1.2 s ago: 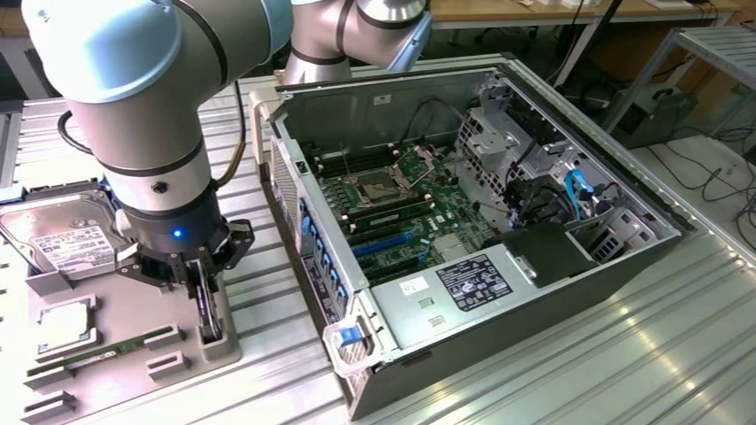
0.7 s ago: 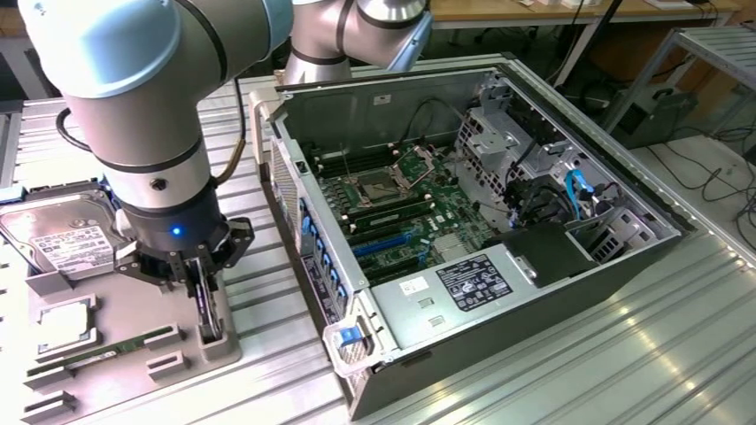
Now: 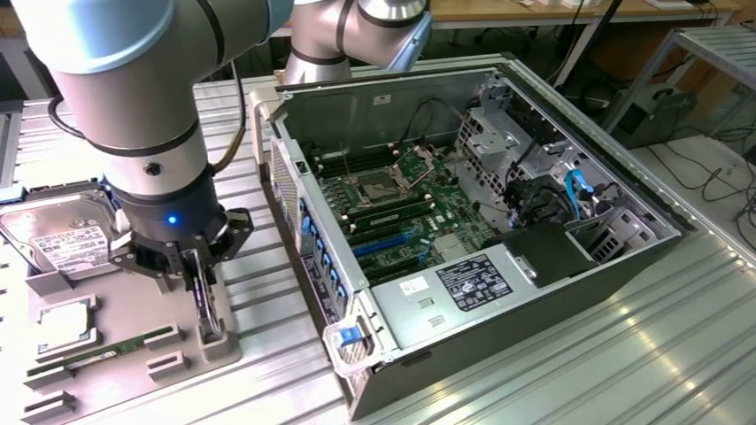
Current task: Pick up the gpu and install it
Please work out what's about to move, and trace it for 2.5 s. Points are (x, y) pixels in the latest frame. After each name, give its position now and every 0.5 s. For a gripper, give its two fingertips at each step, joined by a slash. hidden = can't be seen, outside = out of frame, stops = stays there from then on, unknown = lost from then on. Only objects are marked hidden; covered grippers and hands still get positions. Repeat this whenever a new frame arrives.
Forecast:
slim graphics card: (202, 294) (200, 289) (197, 283) (195, 276) (192, 270) (190, 266)
gripper: (210, 279)/(194, 284) (208, 275)/(192, 279) (207, 270)/(190, 275) (205, 264)/(188, 269) (202, 258)/(185, 262) (201, 252)/(183, 257)

